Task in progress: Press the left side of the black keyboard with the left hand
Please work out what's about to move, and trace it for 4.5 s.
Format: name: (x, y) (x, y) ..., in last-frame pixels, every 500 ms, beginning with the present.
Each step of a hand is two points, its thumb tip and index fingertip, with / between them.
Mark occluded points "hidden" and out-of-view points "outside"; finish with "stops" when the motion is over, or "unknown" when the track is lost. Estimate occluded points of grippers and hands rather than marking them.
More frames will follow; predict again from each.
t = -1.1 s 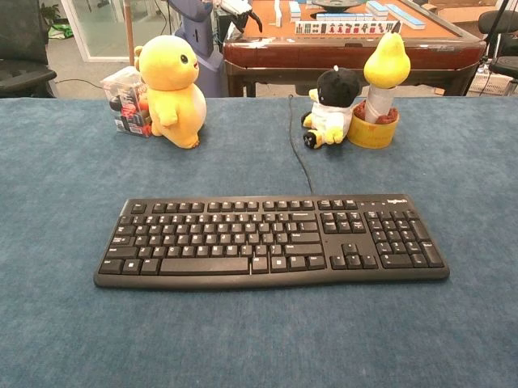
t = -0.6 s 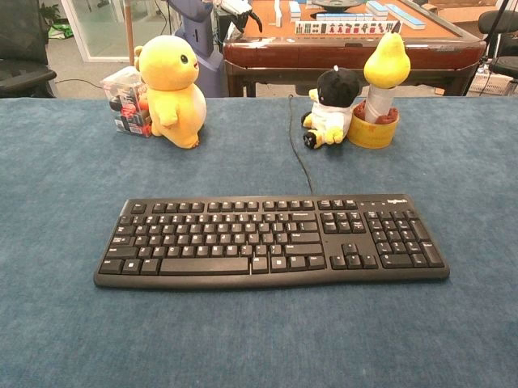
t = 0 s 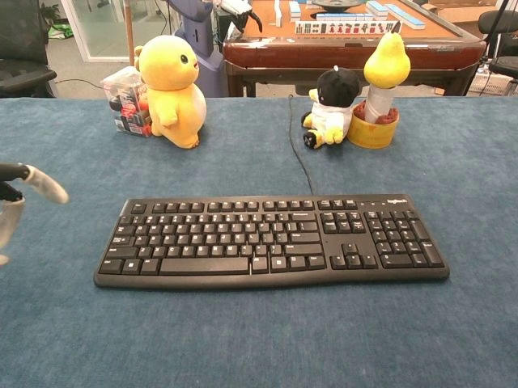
left robot hand: (7, 259)/(66, 200) (57, 237)/(116, 184) (90, 234)/(150, 189) (116, 233)/(172, 199) (126, 225)/(173, 207) (136, 222)/(178, 206) (144, 218)/(182, 204) (139, 219)/(174, 206) (135, 219)/(170, 205) (99, 196)/(144, 176)

